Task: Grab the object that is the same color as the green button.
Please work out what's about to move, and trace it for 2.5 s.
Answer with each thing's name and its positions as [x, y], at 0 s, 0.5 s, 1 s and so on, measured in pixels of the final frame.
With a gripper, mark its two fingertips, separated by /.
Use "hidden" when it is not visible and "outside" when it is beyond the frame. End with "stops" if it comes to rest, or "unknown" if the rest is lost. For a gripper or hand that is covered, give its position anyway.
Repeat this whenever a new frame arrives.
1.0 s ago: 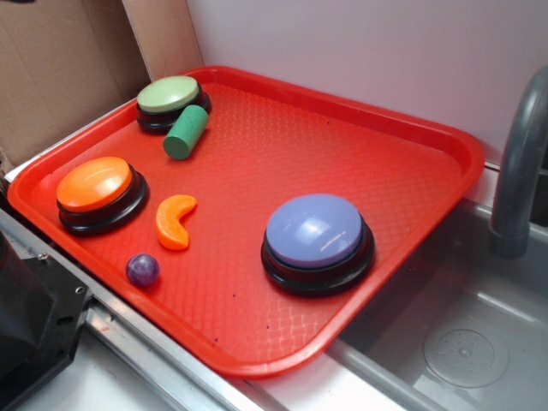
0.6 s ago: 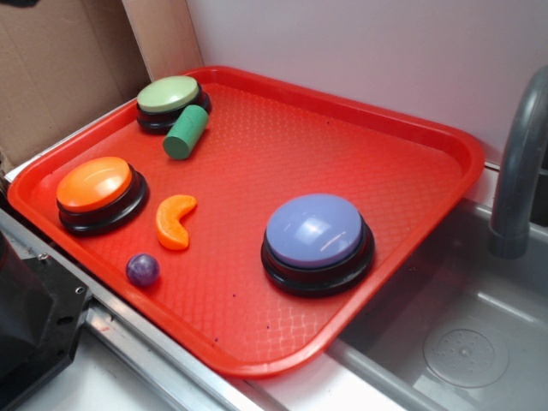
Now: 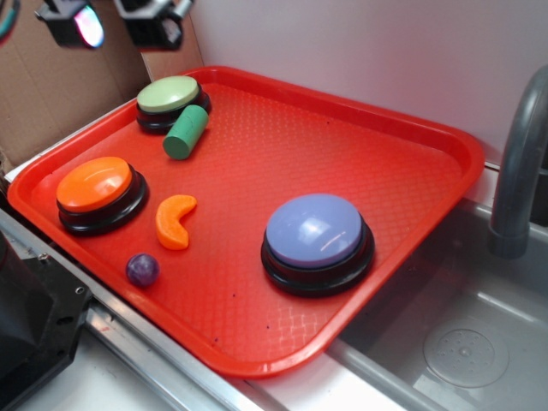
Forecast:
green cylinder: [186, 132] [186, 132] [186, 132] [183, 126] [171, 90] [171, 32]
robot's right gripper: [96, 49]/[158, 50] [141, 98]/[200, 95] [162, 143]/[217, 138] [173, 147]/[214, 141] [171, 100]/[213, 95] [173, 31]/[220, 22]

